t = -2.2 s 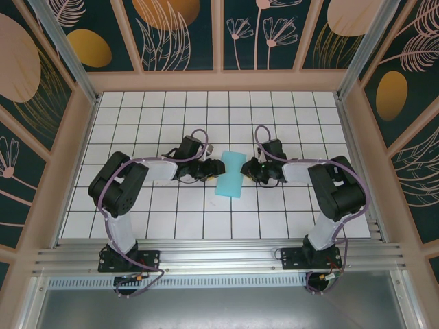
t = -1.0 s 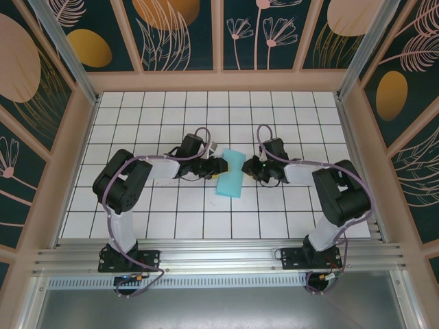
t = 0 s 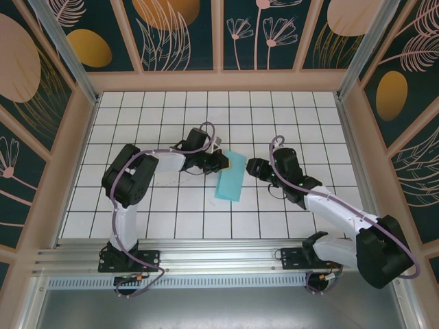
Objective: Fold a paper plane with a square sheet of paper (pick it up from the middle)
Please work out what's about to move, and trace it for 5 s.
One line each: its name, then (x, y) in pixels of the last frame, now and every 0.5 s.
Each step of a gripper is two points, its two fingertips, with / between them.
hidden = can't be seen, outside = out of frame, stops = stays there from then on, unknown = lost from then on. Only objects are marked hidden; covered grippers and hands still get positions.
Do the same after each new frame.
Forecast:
robot's left gripper: (230, 166)/(230, 166) (227, 166)/(228, 165) (227, 164)/(228, 164) (227, 166)/(228, 165) (227, 166)/(228, 165) (226, 166)/(227, 165) (215, 157)/(223, 153) (205, 167)/(210, 165) (215, 177)/(218, 176) (218, 181)/(221, 180) (218, 182)/(220, 181)
robot's right gripper: (249, 163)/(260, 166) (245, 172)/(258, 172) (234, 182)/(249, 178) (213, 195)/(228, 187) (220, 196)/(229, 191) (225, 193)/(227, 192) (225, 187)/(226, 187) (226, 185)/(227, 185) (230, 186)/(231, 186) (234, 183)/(234, 183) (236, 183)/(236, 183)

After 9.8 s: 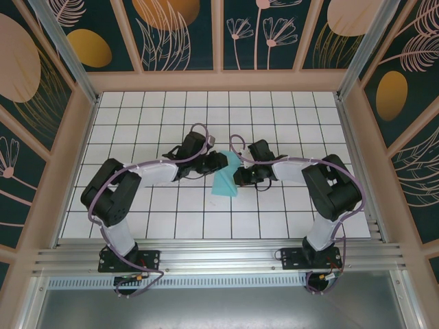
robot's right gripper: (235, 181)/(236, 180) (234, 180)/(236, 180) (234, 180)/(236, 180) (233, 178)/(237, 178) (232, 178)/(234, 178) (227, 183)/(228, 183) (229, 187)/(230, 187) (231, 191)/(232, 191) (230, 189)/(232, 189) (230, 194)/(232, 194) (231, 194)/(233, 195)

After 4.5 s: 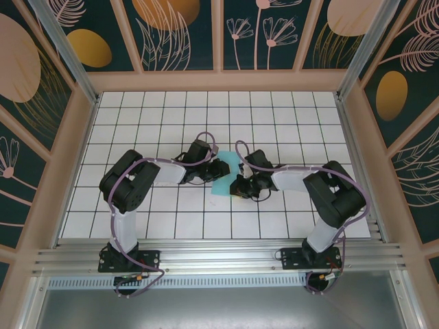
robot's right gripper: (230, 193)/(232, 194) (231, 194)/(233, 195) (233, 193)/(234, 194) (230, 189)/(230, 189) (231, 190)/(231, 190) (234, 194)/(234, 194) (237, 196)/(237, 196) (235, 188)/(236, 188) (233, 185)/(234, 185) (231, 192)/(232, 192) (237, 199)/(238, 199)

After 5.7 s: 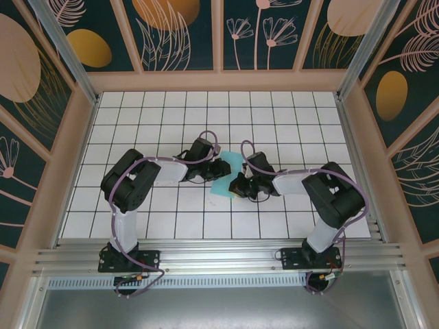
robot's left gripper: (227, 173)/(231, 171) (229, 168)/(230, 167) (229, 177)/(230, 176) (228, 180)/(229, 179) (226, 176)/(227, 176) (219, 169)/(221, 168) (218, 167)/(220, 166) (221, 163)/(223, 162) (224, 173)/(226, 172) stops
robot's right gripper: (229, 191)/(230, 191) (230, 191)/(230, 191) (229, 191)/(230, 191) (230, 191)/(230, 191) (230, 191)/(230, 191) (230, 191)/(230, 191) (230, 191)/(230, 191) (230, 191)/(230, 191) (229, 190)/(230, 191) (224, 182)/(224, 182) (226, 188)/(226, 189)

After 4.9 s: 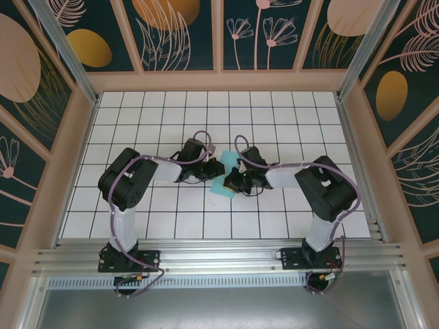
robot's right gripper: (224, 186)/(225, 187) (231, 197)/(232, 197) (240, 188)/(242, 189) (234, 175)/(242, 181) (231, 177)/(238, 183) (230, 177)/(237, 182) (230, 175)/(237, 181) (229, 174)/(236, 180) (228, 175)/(233, 179) (227, 175)/(230, 178) (228, 178)/(229, 179)

